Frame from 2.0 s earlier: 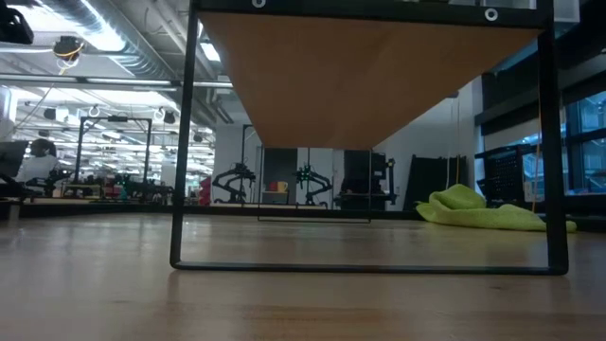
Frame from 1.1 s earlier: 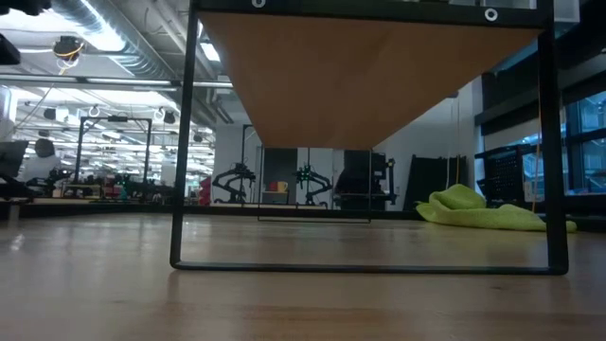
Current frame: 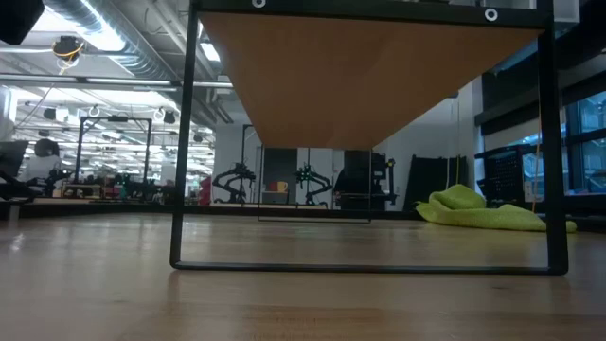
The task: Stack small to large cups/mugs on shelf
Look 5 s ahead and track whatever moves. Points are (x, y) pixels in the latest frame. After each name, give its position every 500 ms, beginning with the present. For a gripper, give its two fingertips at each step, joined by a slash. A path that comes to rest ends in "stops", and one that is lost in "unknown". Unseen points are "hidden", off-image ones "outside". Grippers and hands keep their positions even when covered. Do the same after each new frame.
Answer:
yellow mug: hidden hidden hidden hidden (2, 133) (14, 109) (98, 9) hidden hidden hidden hidden

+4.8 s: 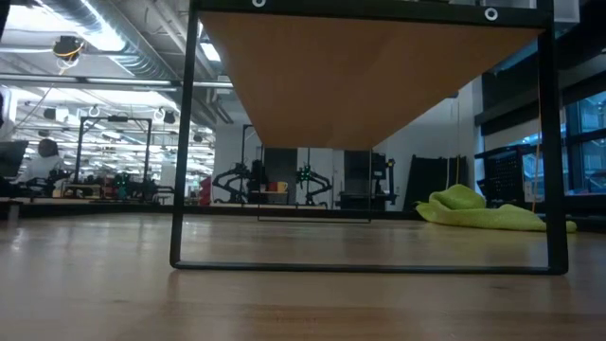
robot's left gripper: outside outside outside (289, 4)/(289, 4) outside outside outside outside outside outside outside

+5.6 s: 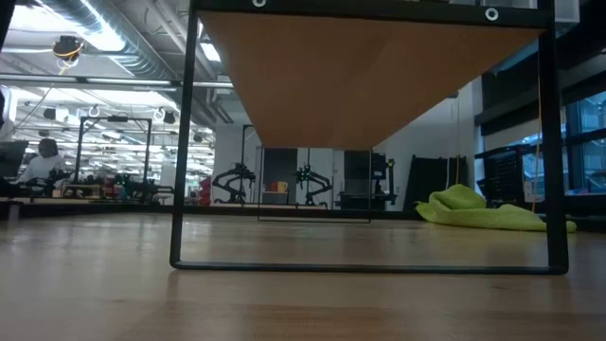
robot's left gripper: outside outside outside outside outside outside outside (167, 68)/(165, 62) (168, 94)/(167, 89) stops
robot's right gripper: outside outside outside outside outside outside outside outside (526, 32)/(524, 33) stops

